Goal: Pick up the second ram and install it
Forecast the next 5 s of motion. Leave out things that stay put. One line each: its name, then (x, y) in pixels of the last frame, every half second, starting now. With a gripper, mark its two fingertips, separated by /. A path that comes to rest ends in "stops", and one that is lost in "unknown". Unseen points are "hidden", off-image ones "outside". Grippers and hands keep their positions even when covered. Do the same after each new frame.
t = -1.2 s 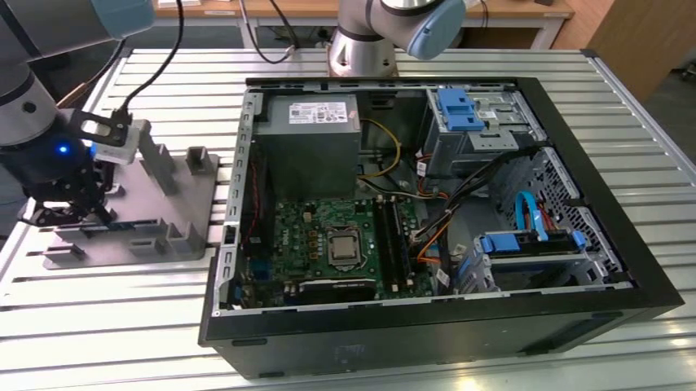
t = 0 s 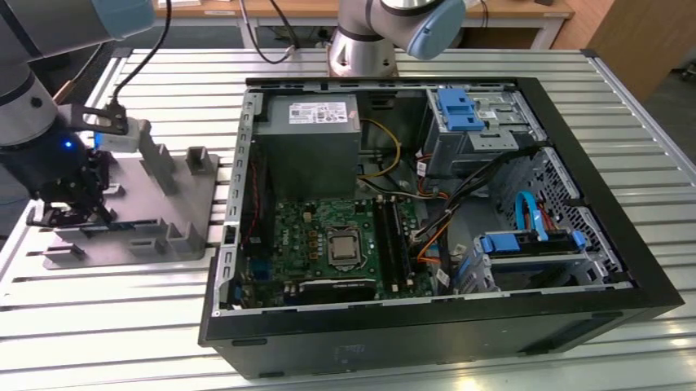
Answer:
gripper: (108, 226)/(108, 227) (108, 227)/(108, 227) (108, 227)/(108, 227) (108, 227)/(108, 227) (108, 226)/(108, 229) (110, 222)/(106, 233) (111, 220)/(106, 235) (114, 221)/(109, 236) (117, 223)/(113, 238) stops

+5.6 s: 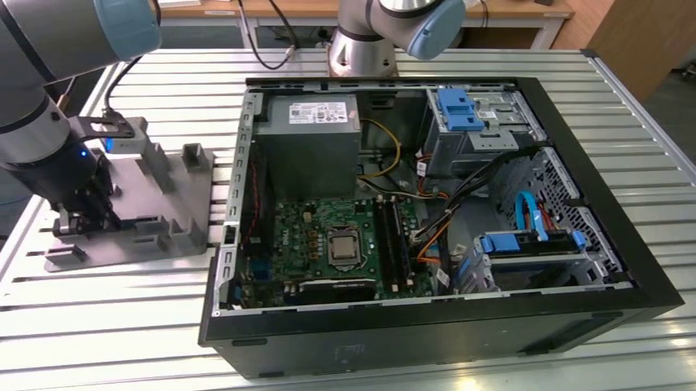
blue RAM stick: (109, 228) (109, 228) (109, 228) (109, 228) (103, 223) (99, 219) (95, 214) (92, 210) (90, 207) (88, 203) (85, 200)
gripper: (117, 231)/(116, 233) (117, 231)/(116, 233) (117, 231)/(116, 233) (117, 231)/(116, 233) (114, 228)/(113, 230) (109, 222)/(109, 225) (106, 218)/(105, 221) (102, 215)/(102, 217) (100, 212)/(99, 214) (97, 208)/(96, 211) (94, 205)/(93, 208)

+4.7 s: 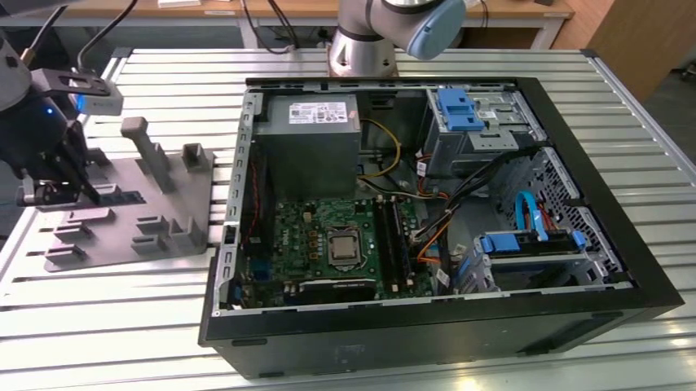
blue RAM stick: (87, 202) (84, 198) (81, 195) (78, 191) (75, 187) (71, 181) (67, 178) (63, 174) (59, 169) (55, 165) (52, 160)
gripper: (95, 207)/(95, 210) (92, 204)/(92, 206) (90, 201)/(89, 203) (86, 197)/(86, 200) (82, 193)/(81, 195) (78, 188)/(77, 190) (74, 184)/(73, 186) (70, 180)/(69, 182) (67, 175)/(66, 178) (63, 171)/(62, 174) (59, 167)/(58, 170)

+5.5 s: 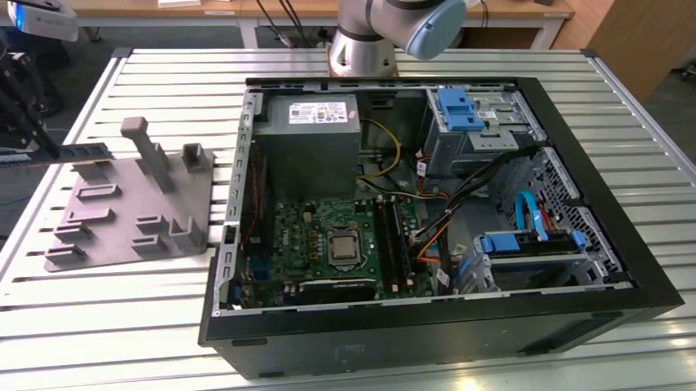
blue RAM stick: (48, 155) (43, 150) (38, 144) (33, 139) (29, 134) (24, 129) (19, 124) (15, 118) (12, 113) (9, 108) (11, 104)
gripper: (55, 163)/(54, 165) (48, 155)/(47, 158) (44, 151)/(43, 154) (41, 147)/(40, 150) (37, 143)/(36, 145) (33, 138)/(31, 141) (28, 133)/(27, 136) (23, 128)/(22, 131) (19, 123)/(17, 126) (14, 118)/(13, 120) (9, 112)/(7, 115)

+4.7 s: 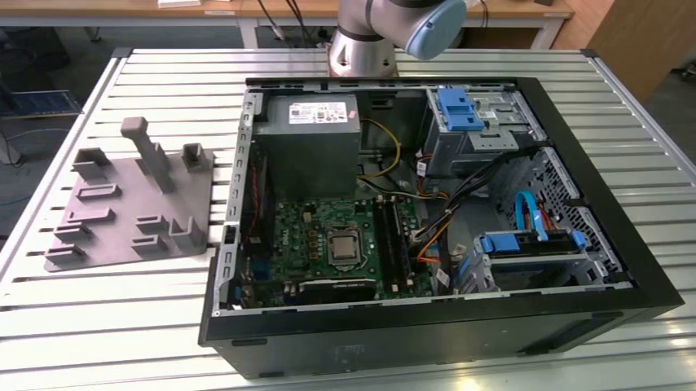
blue RAM stick: (8, 105) (14, 103) (20, 101) (26, 99) (32, 97) (48, 97) (71, 97) (94, 97) (118, 98) (145, 101) (172, 104)
gripper: (12, 116)/(11, 118) (6, 109)/(5, 112) (5, 107)/(3, 110) (10, 107)/(8, 110) (33, 107)/(32, 109) (58, 107)/(57, 109) (82, 107)/(81, 110) (106, 107)/(106, 109) (132, 107)/(131, 109) (158, 107)/(157, 109) (183, 112)/(182, 114)

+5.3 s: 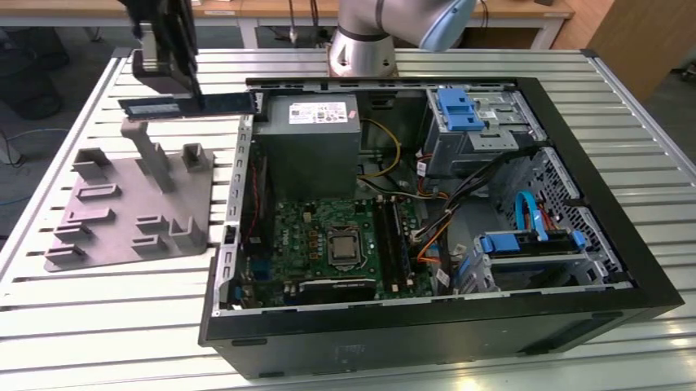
blue RAM stick: (188, 105) (213, 112) (237, 118) (260, 124) (282, 129) (303, 135) (322, 140) (339, 146) (345, 152) (348, 157) (347, 162)
gripper: (198, 116)/(197, 118) (222, 121)/(221, 124) (245, 127)/(244, 129) (266, 132)/(267, 135) (288, 137)/(288, 140) (308, 142)/(308, 145) (327, 147)/(327, 149) (344, 151)/(345, 154) (349, 157)/(350, 159) (350, 162)/(350, 165) (351, 169)/(351, 171)

